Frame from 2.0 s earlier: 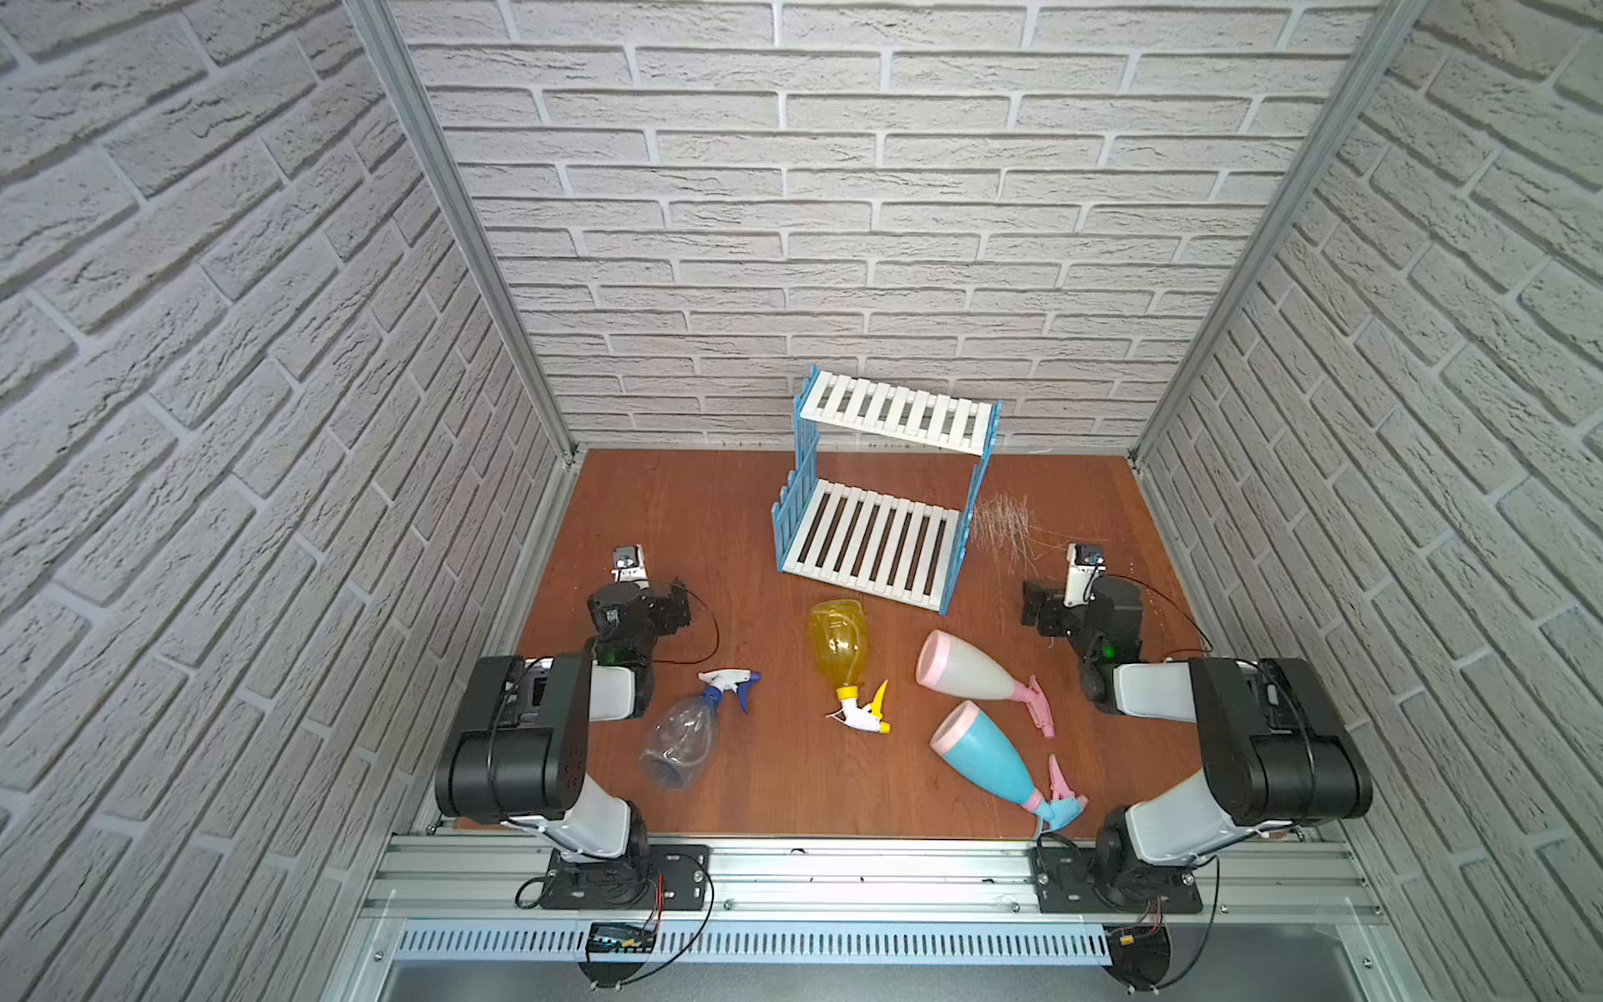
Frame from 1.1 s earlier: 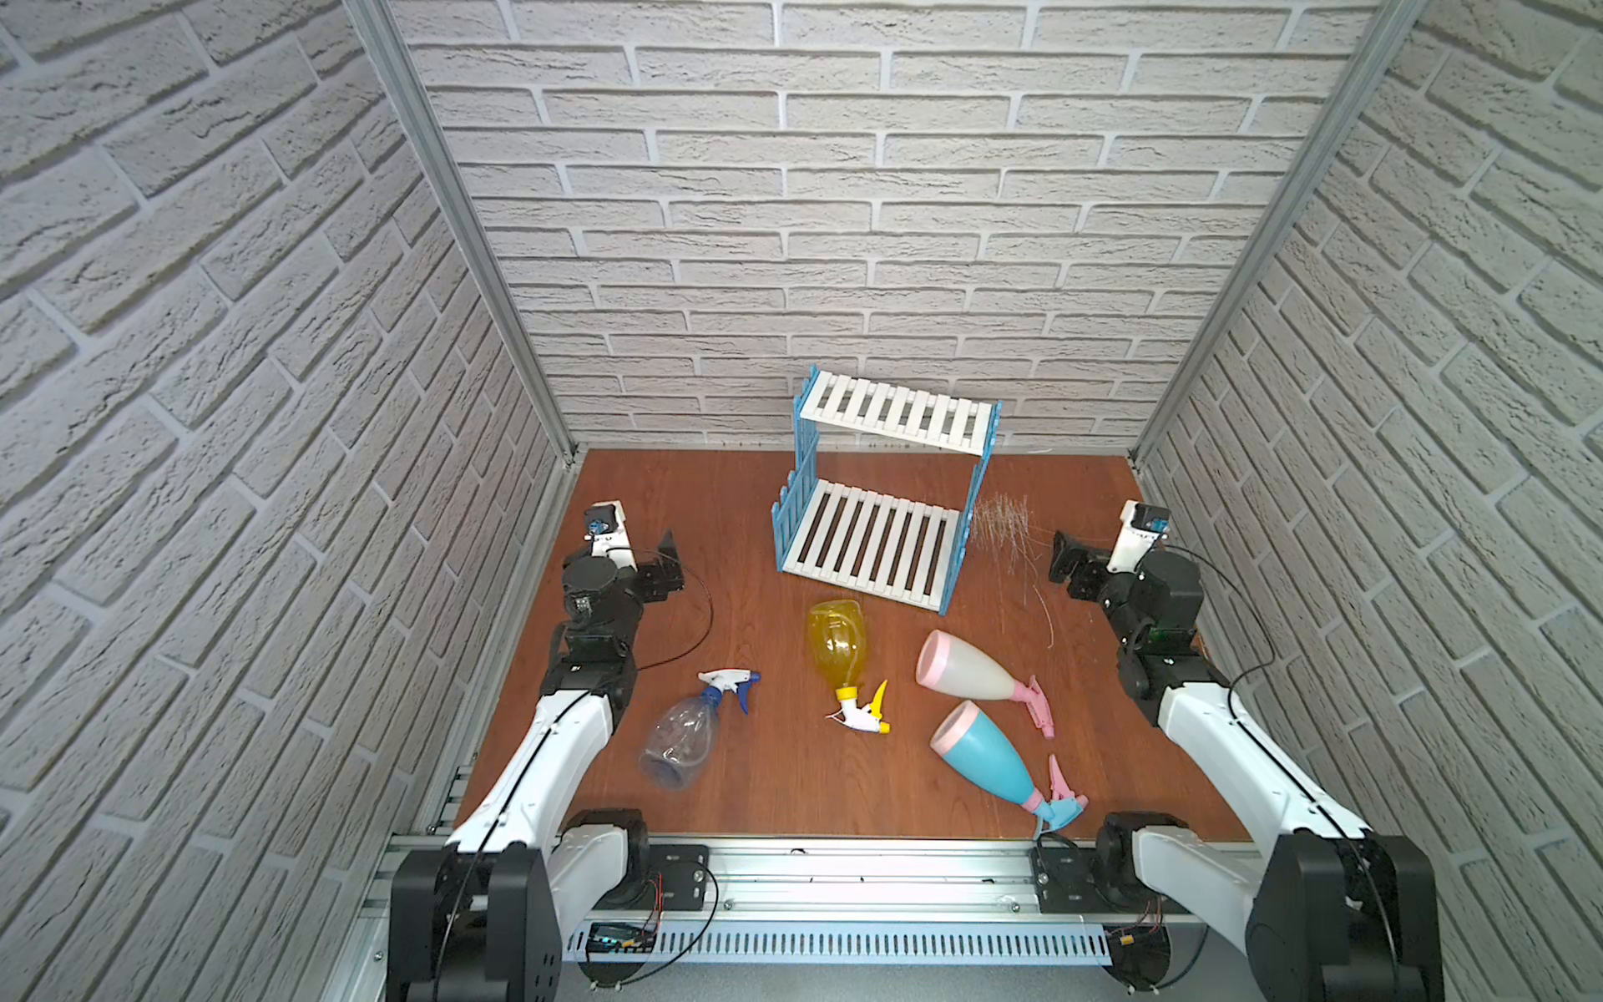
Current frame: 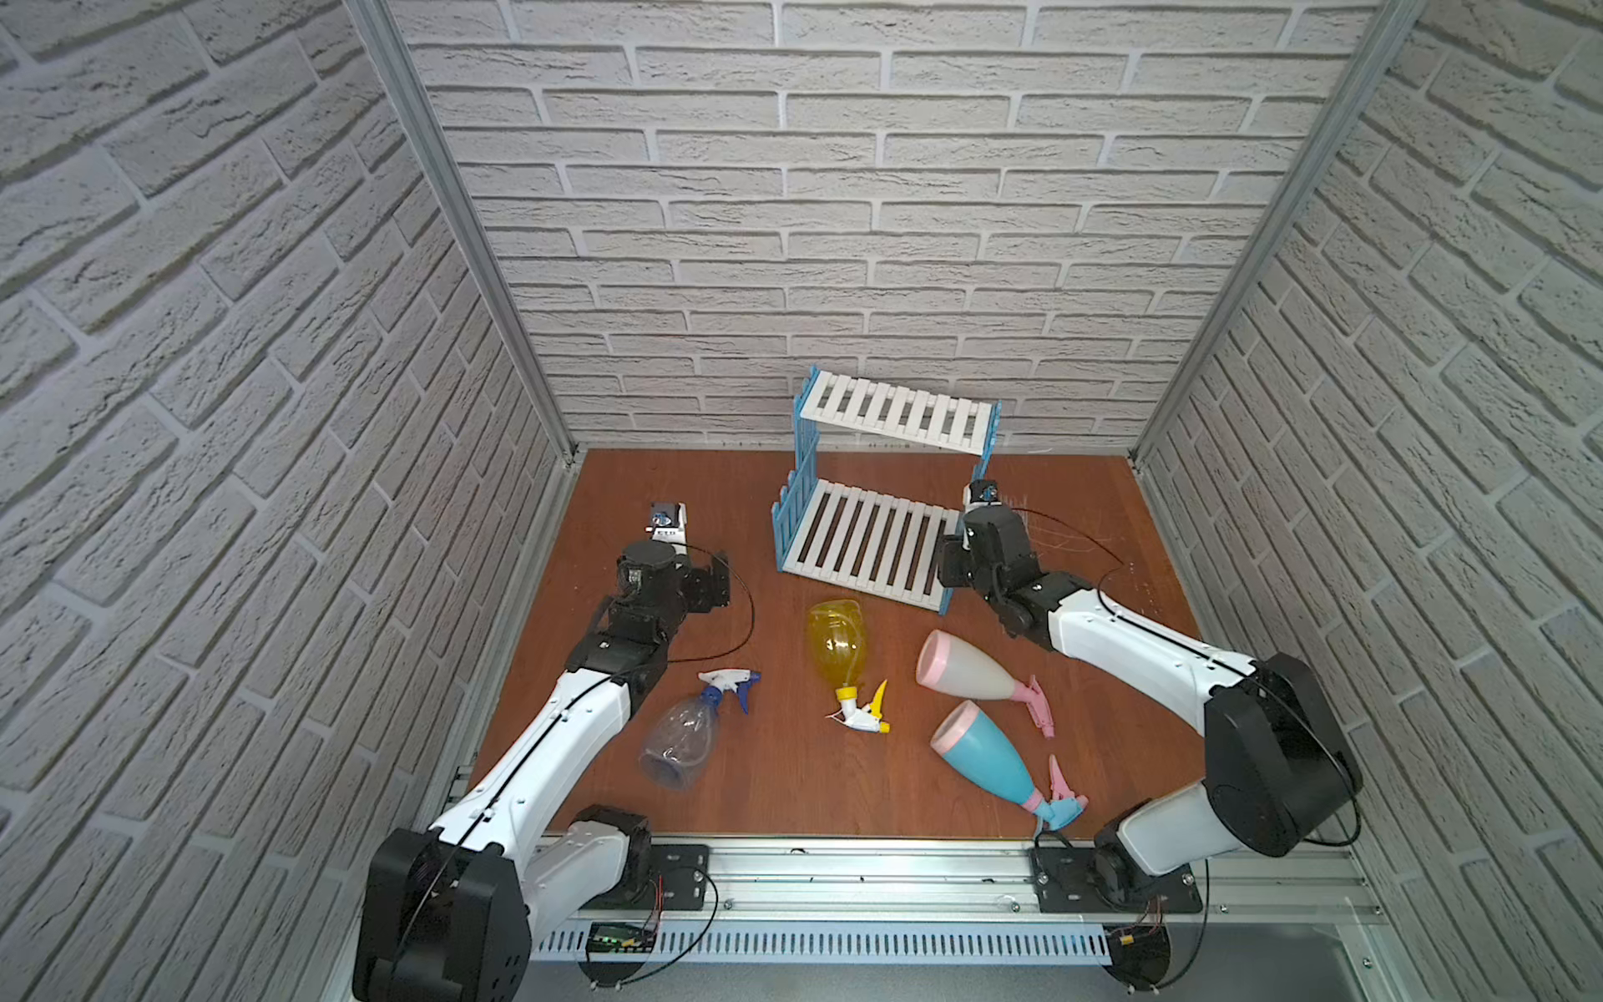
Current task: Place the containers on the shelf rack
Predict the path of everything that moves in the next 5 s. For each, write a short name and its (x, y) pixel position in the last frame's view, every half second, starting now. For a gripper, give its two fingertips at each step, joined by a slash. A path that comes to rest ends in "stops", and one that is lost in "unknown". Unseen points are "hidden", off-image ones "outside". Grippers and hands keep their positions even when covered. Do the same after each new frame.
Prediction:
clear spray bottle with blue nozzle: (694, 726) (694, 726) (694, 726) (694, 726) (694, 726) (694, 726) (694, 726) (695, 726) (704, 716) (726, 656) (790, 649)
robot's left gripper: (656, 554)/(721, 555) (652, 556)/(717, 557) (652, 556)/(717, 557) (649, 556)/(715, 557) (667, 607)/(732, 594) (725, 677)/(765, 663) (731, 698)/(757, 687) (736, 705)/(752, 699) (743, 689)/(752, 686) (785, 615)/(793, 613) (847, 617)/(851, 618)
robot's right gripper: (938, 544)/(970, 544) (955, 547)/(969, 545) (945, 544)/(958, 542) (925, 543)/(970, 533) (963, 530)/(1022, 526) (977, 593)/(1032, 594) (975, 598)/(1028, 601) (978, 599)/(1033, 604) (986, 592)/(1041, 598) (962, 565)/(1010, 559) (938, 616)/(964, 569)

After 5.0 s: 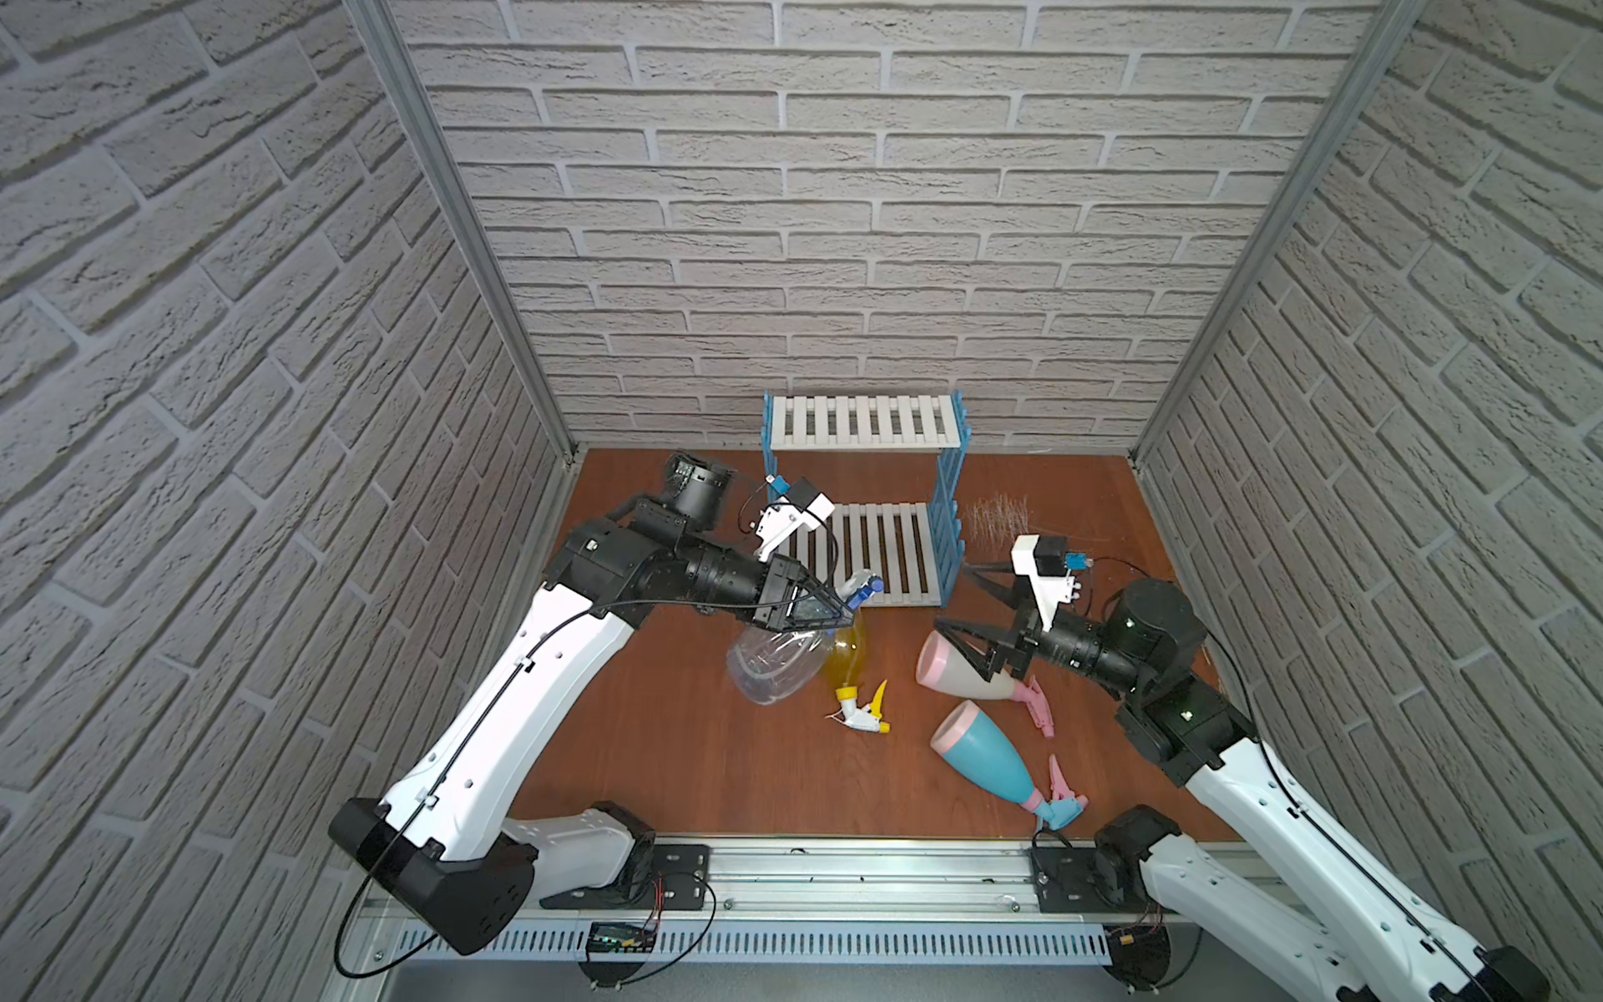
clear spray bottle with blue nozzle: (794, 649) (811, 674) (817, 689) (825, 696) (847, 663) (858, 609) (862, 586) (860, 578) (859, 572) (846, 548) (803, 443)
robot's left gripper: (848, 619)/(852, 620) (865, 648)/(867, 649) (870, 661)/(872, 661) (848, 620)/(862, 622) (787, 569)/(835, 610) (809, 556)/(863, 609) (831, 559)/(884, 612) (836, 549)/(886, 598) (843, 543)/(886, 583) (820, 546)/(866, 579) (748, 431)/(805, 447)
robot's right gripper: (938, 621)/(961, 571) (924, 631)/(915, 567) (899, 653)/(886, 619) (897, 659)/(891, 644) (893, 620)/(896, 612) (899, 552)/(909, 551) (908, 536)/(918, 538) (906, 530)/(916, 534) (904, 526)/(914, 530) (912, 504)/(966, 517) (968, 526)/(1027, 519)

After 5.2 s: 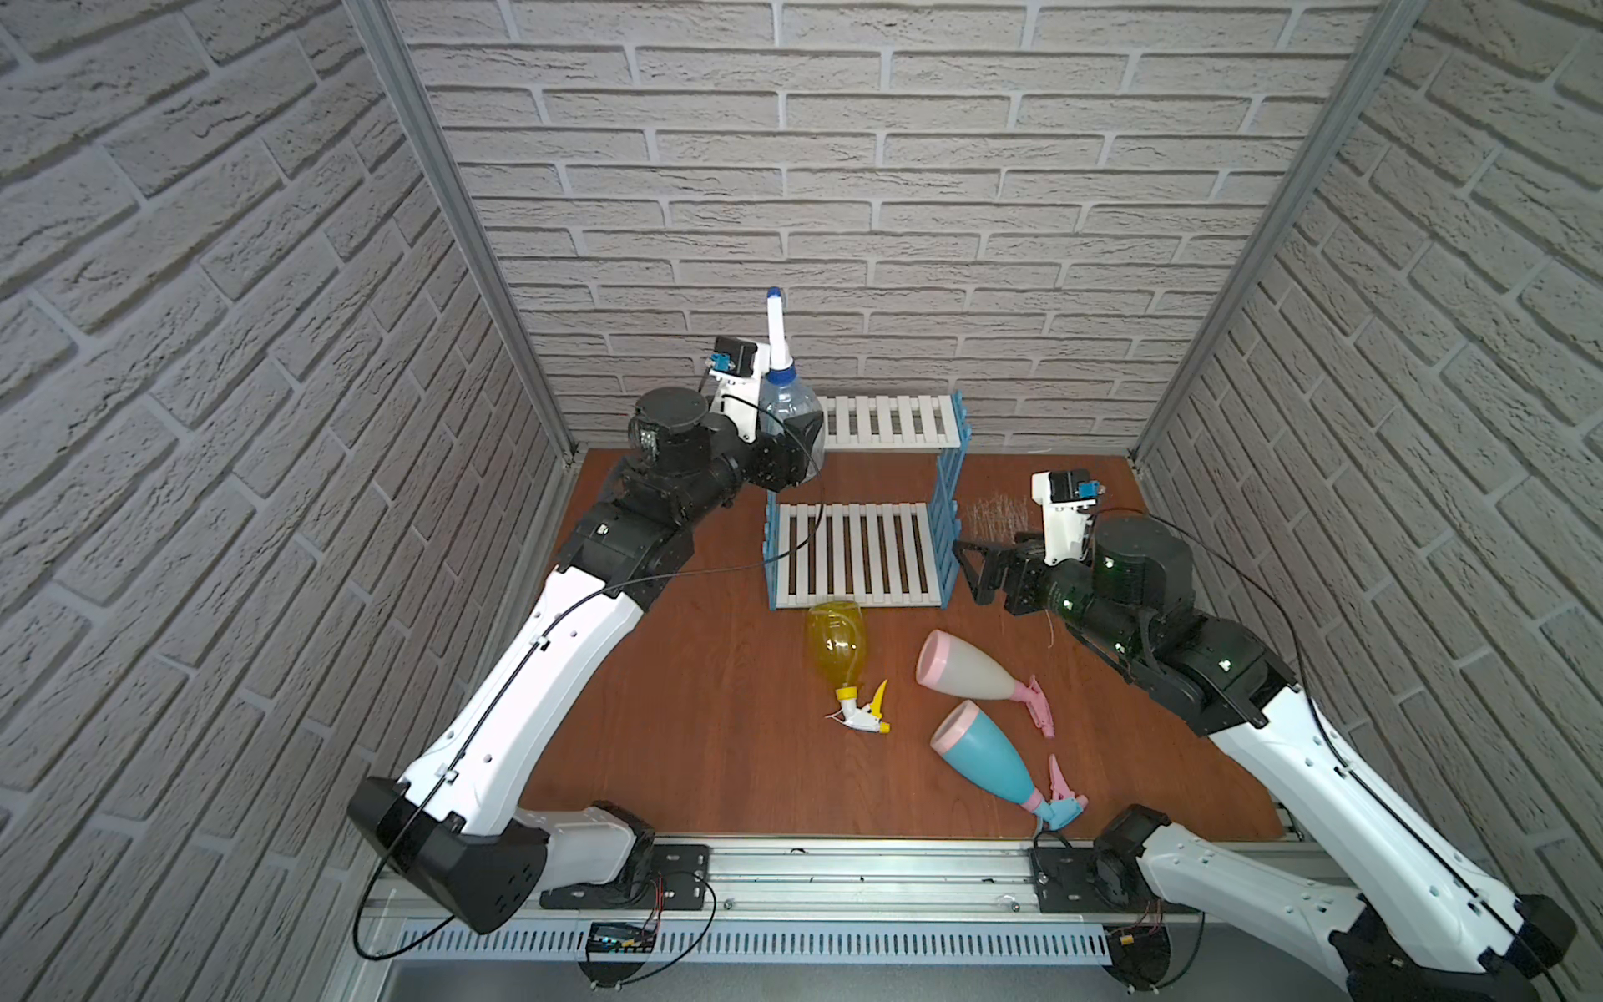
clear spray bottle with blue nozzle: (789, 408) (800, 379) (805, 375) (806, 379) stops
robot's left gripper: (764, 400)/(818, 417) (781, 366)/(825, 380) (795, 372)/(836, 386) (796, 371)/(840, 391) (785, 374)/(839, 397) (776, 384)/(832, 407) (783, 386)/(833, 410) (780, 380)/(832, 406) (777, 384)/(830, 411) (788, 386)/(835, 416) (795, 384)/(839, 415)
robot's right gripper: (956, 543)/(1015, 534) (945, 545)/(1001, 536) (929, 548)/(984, 538) (923, 548)/(976, 538) (922, 549)/(975, 538) (914, 554)/(966, 542) (911, 553)/(962, 542) (913, 552)/(964, 541) (913, 553)/(964, 542) (879, 487)/(932, 476) (805, 396)/(854, 380)

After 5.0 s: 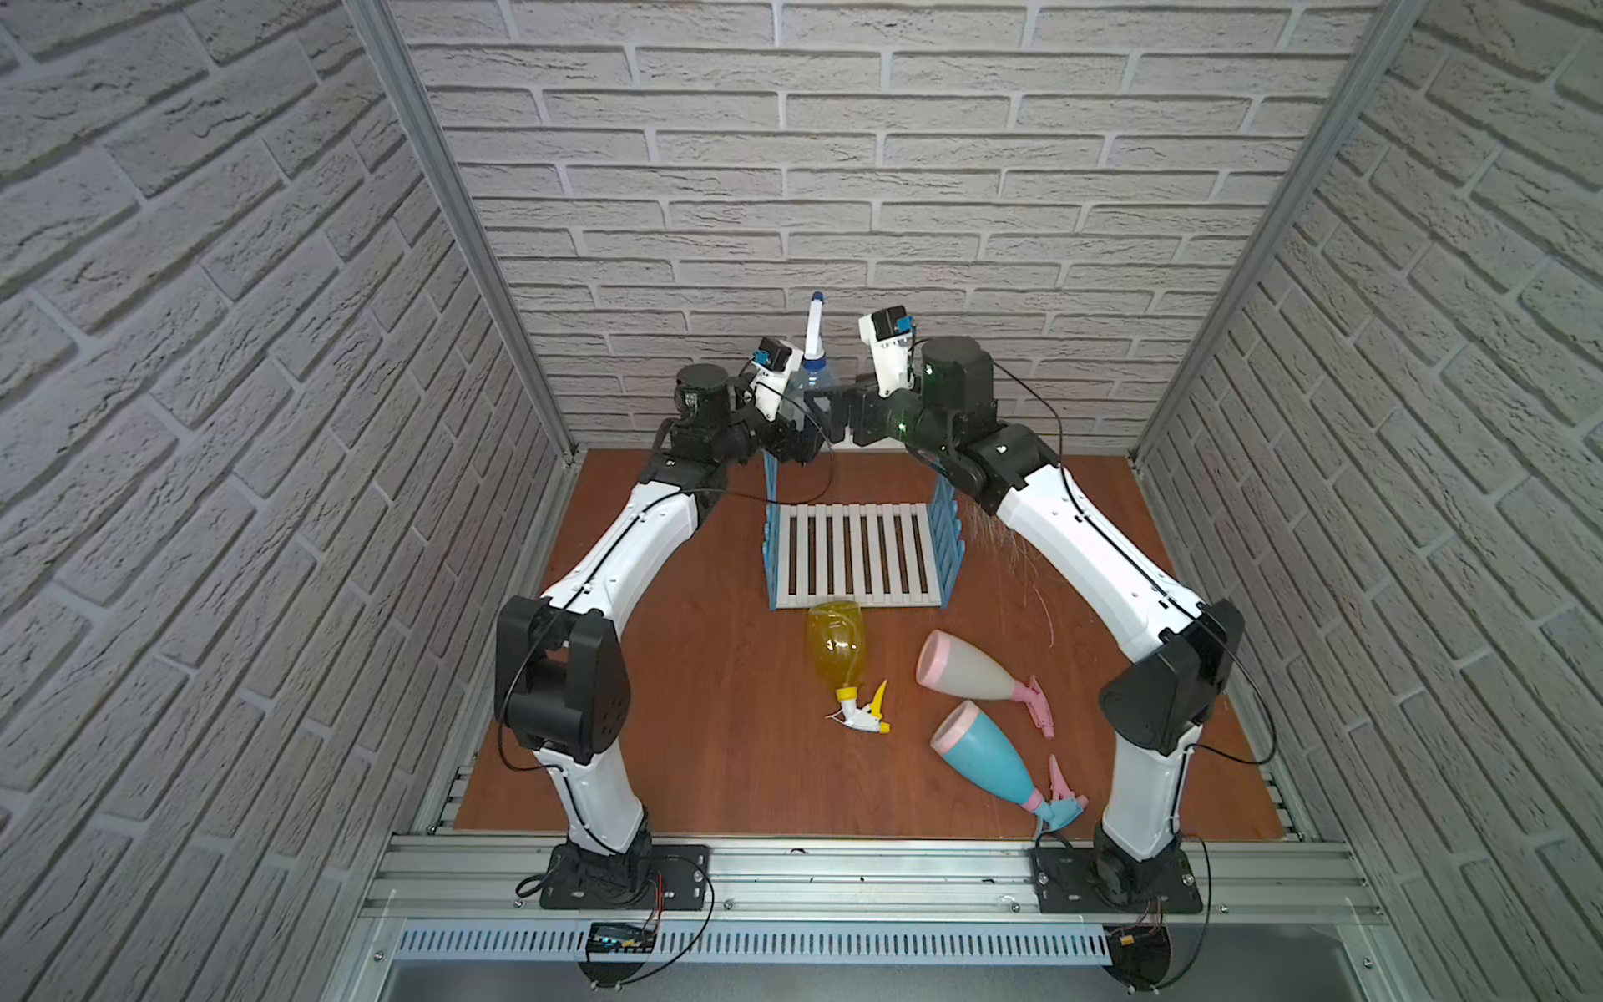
robot's left gripper: (795, 384)/(839, 415) (797, 385)/(839, 417) (795, 383)/(839, 417) (784, 396)/(830, 429) (766, 405)/(816, 439) (743, 423)/(797, 454) (741, 520)/(799, 546) (722, 604)/(781, 625) (713, 607)/(774, 626) (715, 605)/(776, 624) (748, 602)/(800, 648)
robot's right gripper: (805, 396)/(854, 381) (793, 391)/(836, 370) (800, 391)/(838, 369) (802, 393)/(842, 372) (800, 423)/(841, 399) (827, 448)/(868, 421) (879, 561)/(917, 529) (833, 649)/(881, 633) (817, 649)/(867, 636) stops

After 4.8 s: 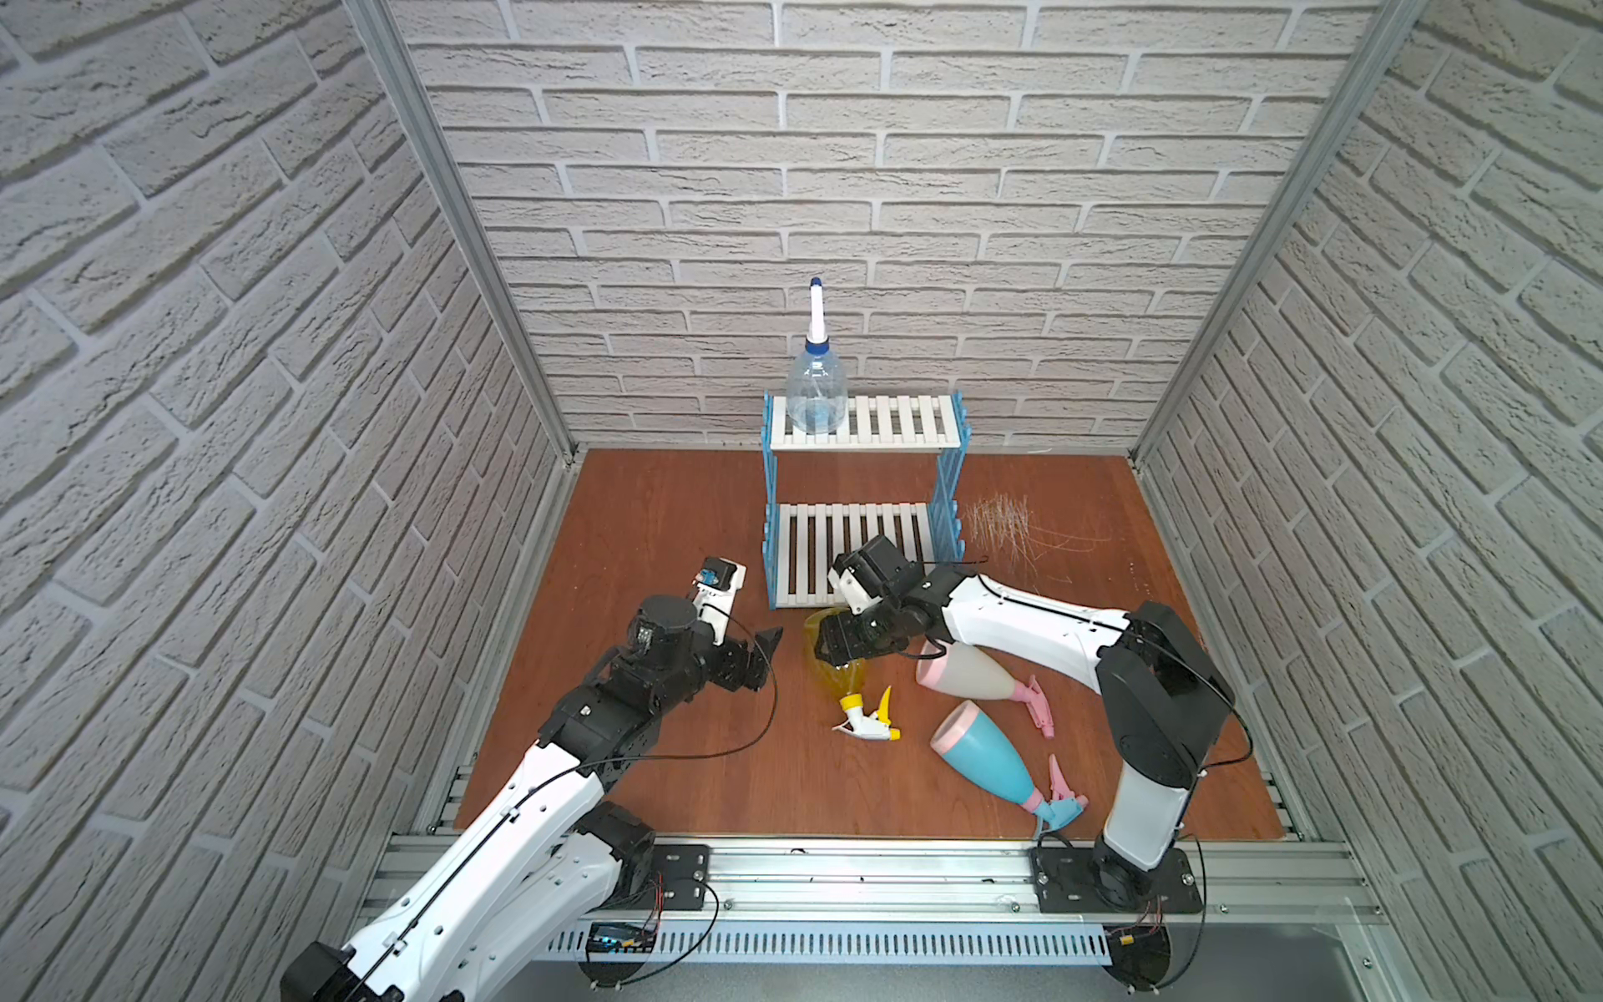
yellow spray bottle: (844, 666) (872, 671) (887, 687) (900, 697) (906, 705) (886, 686) (848, 668) (821, 678) (818, 686) stops
robot's left gripper: (721, 607)/(781, 632) (788, 614)/(811, 685) (835, 631)/(834, 706) (855, 640)/(846, 715) (856, 659)/(848, 713) (815, 641)/(822, 715) (718, 604)/(771, 651) (675, 623)/(737, 633) (672, 637)/(732, 630) (725, 651)/(776, 642) (751, 654)/(793, 648)
robot's right gripper: (818, 659)/(856, 649) (842, 668)/(870, 648) (857, 689)/(879, 668) (869, 706)/(886, 687) (879, 710)/(898, 691) (874, 686)/(895, 663) (820, 689)/(833, 648) (796, 704)/(808, 655) (789, 717)/(809, 660) (835, 702)/(878, 684) (841, 757)/(884, 741)

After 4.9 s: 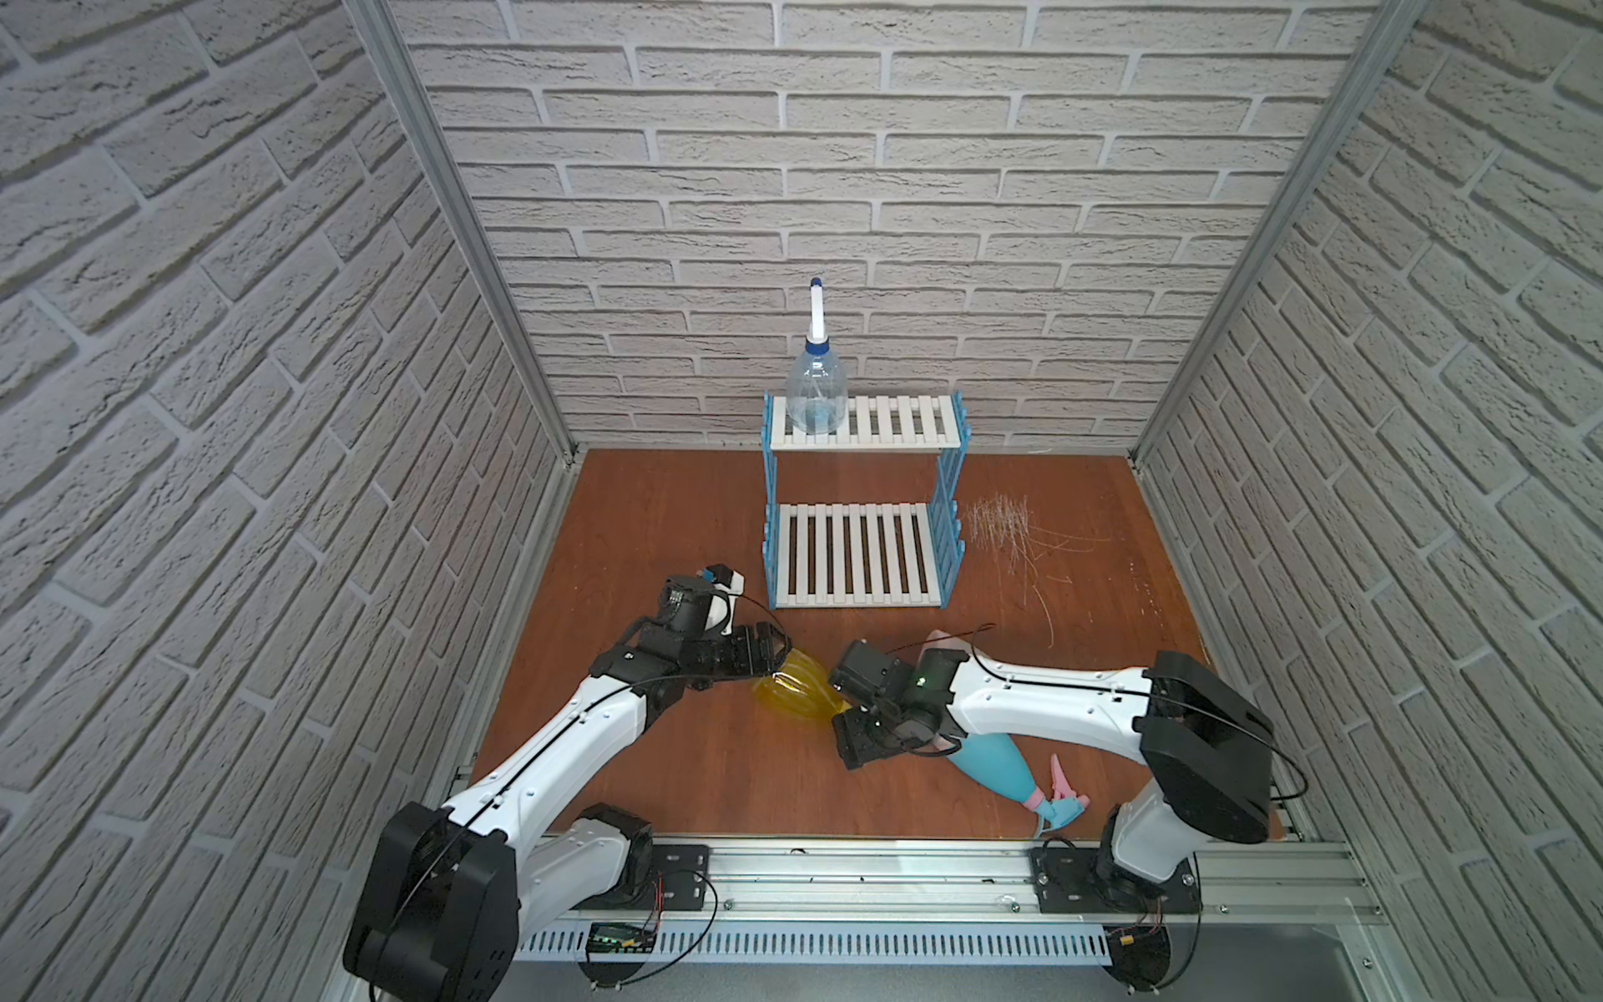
yellow spray bottle: (817, 691) (817, 691) (817, 689) (821, 702) (815, 678) (828, 672) (829, 671) (829, 674) (829, 676) (827, 648) (835, 609)
robot's left gripper: (747, 652)/(790, 646) (751, 668)/(786, 661) (750, 687)/(782, 678) (727, 677)/(764, 667) (724, 648)/(764, 636) (762, 586)/(802, 578) (818, 598)/(840, 598) (823, 611)/(841, 611) (832, 615)/(836, 615) (825, 592)/(829, 592) (826, 541)/(828, 543)
robot's right gripper: (845, 755)/(888, 740) (843, 740)/(884, 721) (856, 721)/(882, 707) (874, 703)/(881, 700) (871, 679)/(874, 677) (892, 649)/(894, 647) (889, 637)/(891, 634) (887, 637)/(890, 634) (887, 638)/(889, 634) (896, 645)/(943, 593) (886, 568)/(901, 551)

